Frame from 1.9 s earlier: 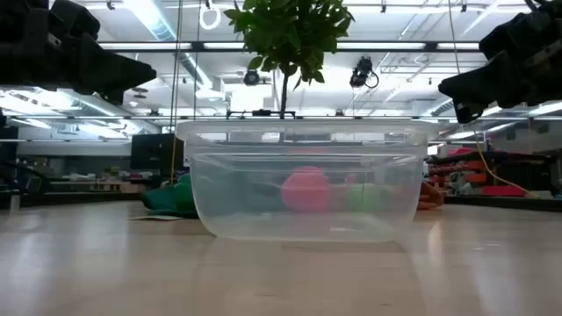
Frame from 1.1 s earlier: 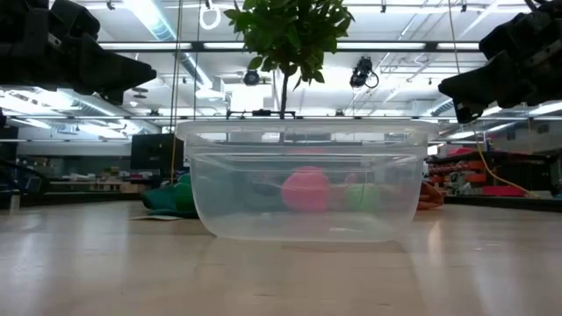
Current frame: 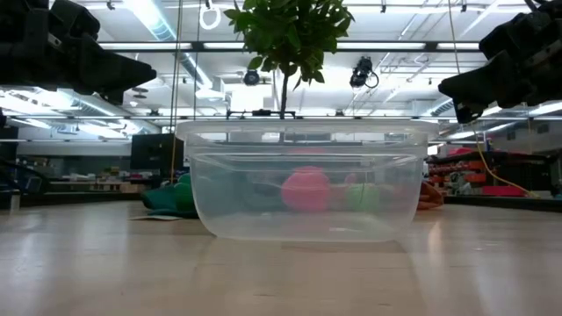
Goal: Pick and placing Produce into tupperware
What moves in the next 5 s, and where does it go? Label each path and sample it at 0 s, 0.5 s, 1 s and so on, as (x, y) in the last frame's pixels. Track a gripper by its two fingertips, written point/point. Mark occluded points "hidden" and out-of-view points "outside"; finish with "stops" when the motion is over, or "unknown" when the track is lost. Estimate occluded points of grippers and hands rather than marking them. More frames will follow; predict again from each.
robot's left gripper: (155, 76)/(151, 72) (155, 76)/(151, 72) (155, 76)/(151, 72) (155, 76)/(151, 72) (155, 76)/(151, 72) (155, 76)/(151, 72) (155, 76)/(151, 72) (155, 76)/(151, 72) (155, 73)/(151, 69) (157, 41)/(154, 37) (164, 78)/(163, 76)
robot's right gripper: (441, 87)/(440, 87) (441, 87)/(441, 87) (441, 87)/(440, 87) (441, 87)/(440, 87) (441, 87)/(441, 87) (441, 87)/(440, 87) (439, 87)/(439, 87) (439, 87)/(439, 88) (438, 78)/(438, 78) (430, 31)/(430, 31) (405, 62)/(405, 62)

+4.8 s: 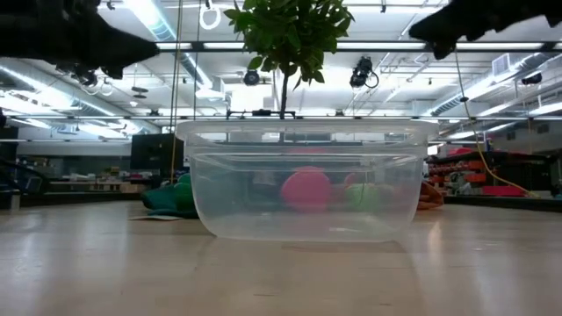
robot's left gripper: (159, 53)/(157, 50) (171, 94)/(169, 93) (192, 74)/(190, 73) (202, 39)/(199, 37) (195, 51)/(195, 48) (179, 103)/(177, 101) (177, 156)/(174, 157) (193, 156)/(185, 159) (202, 156)/(194, 154) (205, 182)/(194, 188) (200, 202)/(187, 213)
robot's right gripper: (408, 38)/(408, 39) (409, 87)/(409, 87) (423, 102)/(423, 102) (423, 103)/(423, 103) stops

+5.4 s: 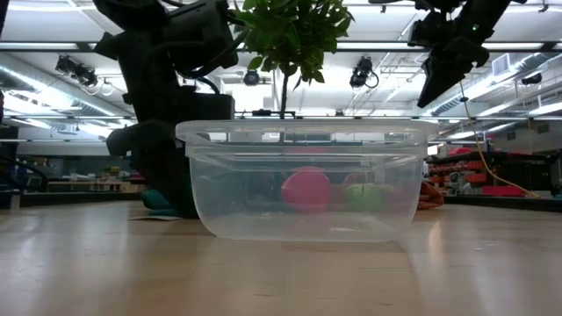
green bell pepper: (195, 193) (195, 189) (194, 161) (197, 107) (250, 35) (298, 31) (332, 72) (324, 129) (307, 159) (304, 177) (305, 186)
robot's left gripper: (200, 203)/(189, 212) (196, 202)/(184, 212) (196, 172)/(184, 176) (199, 128)/(184, 124) (268, 33)/(260, 8) (310, 63)/(311, 47) (335, 91)/(335, 85) (307, 158)/(304, 156) (295, 179)/(289, 175) (295, 199)/(288, 198) (294, 203)/(286, 203)

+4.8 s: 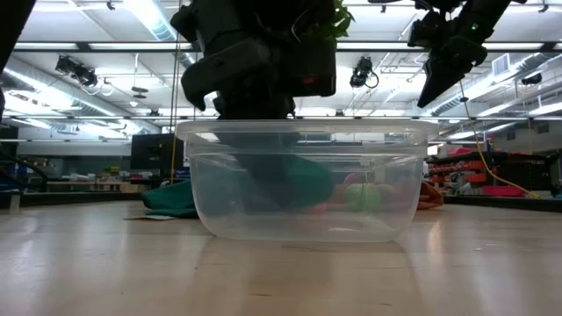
green bell pepper: (304, 183) (307, 192) (308, 168) (312, 134) (304, 181) (305, 194) (308, 195) stops
robot's left gripper: (293, 204)/(286, 203) (295, 203)/(288, 202) (297, 175)/(287, 170) (310, 140)/(300, 130) (282, 179)/(271, 176) (283, 162)/(270, 158) (269, 89)/(264, 85) (228, 78)/(226, 77) (181, 104)/(182, 104) (197, 100)/(200, 99) (200, 97)/(203, 94)
robot's right gripper: (422, 106)/(422, 106) (422, 106)/(422, 106) (422, 106)/(422, 106) (423, 107)/(423, 107) (424, 107)/(424, 107) (424, 107)/(424, 107) (426, 108)/(426, 108) (430, 109)/(430, 109) (434, 117)/(434, 117) (416, 146)/(416, 146) (393, 161)/(392, 160)

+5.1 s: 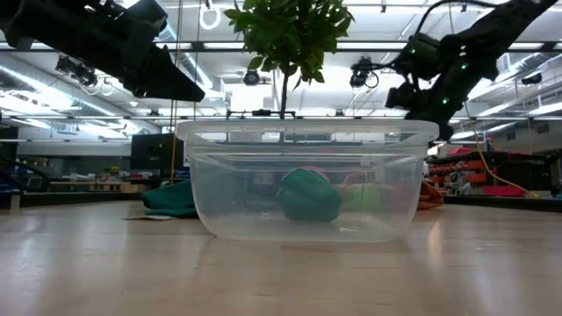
robot's right gripper: (393, 168)/(392, 166) (383, 172)/(383, 171) (383, 183)/(382, 181) (390, 185)/(388, 185) (387, 182)/(386, 185) (390, 197)/(388, 200) (386, 196)/(385, 198) (386, 196)/(385, 198) (388, 193)/(386, 195) (388, 161)/(387, 164) (391, 165)/(390, 168)

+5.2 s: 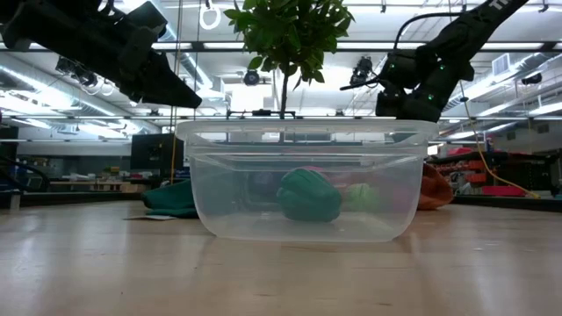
robot's right gripper: (391, 165)/(391, 168) (392, 165)/(391, 168) (392, 164)/(391, 168) (394, 168)/(393, 170) (395, 184)/(393, 187) (397, 183)/(396, 187) (397, 183)/(397, 189) (397, 183)/(397, 188) (395, 191)/(395, 196) (393, 192)/(393, 196) (392, 185)/(392, 189)

